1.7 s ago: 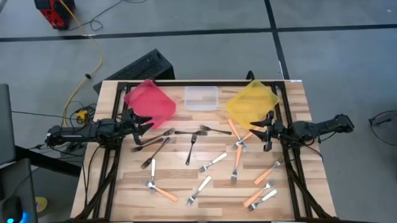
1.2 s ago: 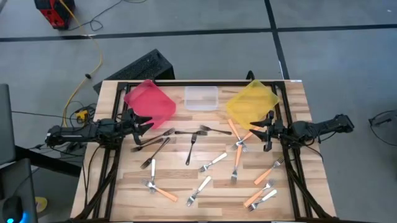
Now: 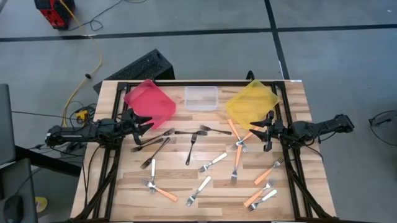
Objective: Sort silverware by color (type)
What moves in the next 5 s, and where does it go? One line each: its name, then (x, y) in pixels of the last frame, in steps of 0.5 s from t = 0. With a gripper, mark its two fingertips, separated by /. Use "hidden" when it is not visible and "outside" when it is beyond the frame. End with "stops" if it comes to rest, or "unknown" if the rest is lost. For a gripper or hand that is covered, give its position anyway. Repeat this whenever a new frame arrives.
robot's left gripper: (153, 119)/(154, 124) (153, 119)/(154, 124) (153, 119)/(154, 124) (153, 119)/(154, 124) (153, 119)/(154, 124) (150, 113)/(152, 117) (149, 111)/(149, 115) (151, 109)/(150, 115) (170, 124)/(170, 135) (166, 140)/(169, 151) (157, 143)/(162, 151)
robot's right gripper: (249, 130)/(250, 124) (249, 130)/(250, 124) (249, 130)/(250, 124) (249, 130)/(250, 124) (249, 130)/(250, 124) (258, 119)/(257, 114) (265, 113)/(265, 107) (271, 103)/(275, 94) (264, 112)/(268, 103) (258, 115)/(263, 106) (253, 118)/(257, 109)

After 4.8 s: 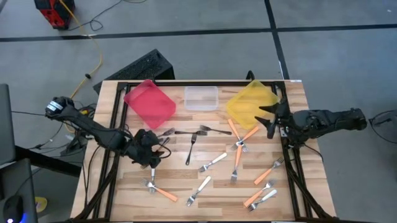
black metal fork: (155, 153) (155, 153) (155, 153) (155, 153) (157, 152) (165, 147) (172, 143) (179, 136) (185, 128) (187, 131) (187, 130)
robot's left gripper: (159, 143)/(164, 152) (153, 142)/(159, 150) (154, 144)/(160, 151) (156, 150)/(157, 152) (159, 152)/(159, 152) (167, 145)/(167, 145) (173, 143)/(173, 143) (181, 135)/(181, 135) (187, 127)/(187, 127) (190, 130)/(190, 130) (191, 128)/(191, 128)
robot's right gripper: (255, 117)/(259, 108) (251, 120)/(255, 110) (250, 119)/(254, 110) (250, 119)/(254, 110) (250, 119)/(254, 110) (247, 118)/(252, 109) (233, 124)/(236, 114) (211, 132)/(212, 121) (193, 133)/(194, 121) stops

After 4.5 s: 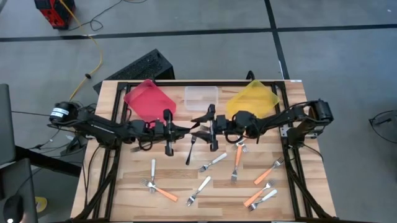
black metal fork: (187, 131) (187, 130) (188, 129) (190, 126) (210, 114) (241, 97) (251, 102) (252, 108) stops
robot's left gripper: (190, 130)/(190, 130) (191, 128)/(191, 128) (191, 128)/(191, 128) (191, 128)/(191, 131) (185, 118)/(186, 127) (179, 117)/(181, 125) stops
robot's right gripper: (191, 133)/(191, 120) (191, 132)/(191, 121) (191, 128)/(191, 126) (191, 125)/(191, 124) (202, 108)/(202, 107) (232, 93)/(233, 92) (245, 100)/(245, 99) (246, 107)/(247, 106) (249, 109)/(249, 108) stops

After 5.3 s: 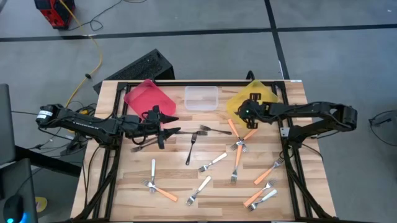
robot's right gripper: (247, 110)/(247, 106) (231, 106)/(233, 99) (213, 123)/(214, 116) (210, 131)/(211, 124) (211, 152)/(210, 145) (211, 163)/(208, 155) (212, 168)/(209, 159) (213, 165)/(211, 158) (212, 161)/(212, 159) (210, 156)/(210, 155) (206, 142)/(206, 142)

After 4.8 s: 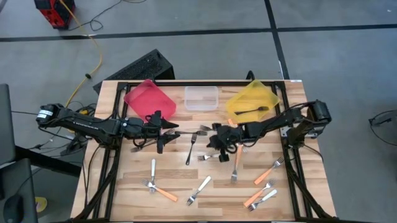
white-handled fork: (213, 156) (213, 156) (213, 156) (213, 156) (213, 153) (212, 144) (207, 129) (203, 107) (205, 92) (205, 92) (199, 97)
robot's right gripper: (207, 147)/(207, 147) (214, 150)/(214, 148) (216, 161)/(214, 151) (216, 157)/(215, 151) (216, 154)/(216, 152) (212, 145)/(212, 143) (207, 129)/(207, 127) (203, 107)/(204, 105) (206, 91)/(206, 89) (204, 94)/(204, 92) (199, 97)/(200, 95)

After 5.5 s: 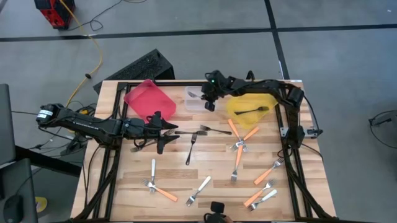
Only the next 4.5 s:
robot's left gripper: (178, 127)/(180, 136) (178, 127)/(180, 135) (178, 127)/(180, 135) (178, 128)/(179, 136) (169, 129)/(173, 136) (174, 134)/(178, 141) (176, 138)/(179, 146) (171, 137)/(175, 145) (169, 139)/(172, 147) (170, 169)/(169, 178)
robot's right gripper: (201, 99)/(202, 98) (202, 100)/(203, 98) (202, 100)/(203, 96) (202, 93)/(203, 87) (222, 93)/(222, 86) (233, 96)/(233, 90) (237, 99)/(237, 93) (244, 104)/(244, 98) (243, 104)/(243, 99) (240, 103)/(241, 97)

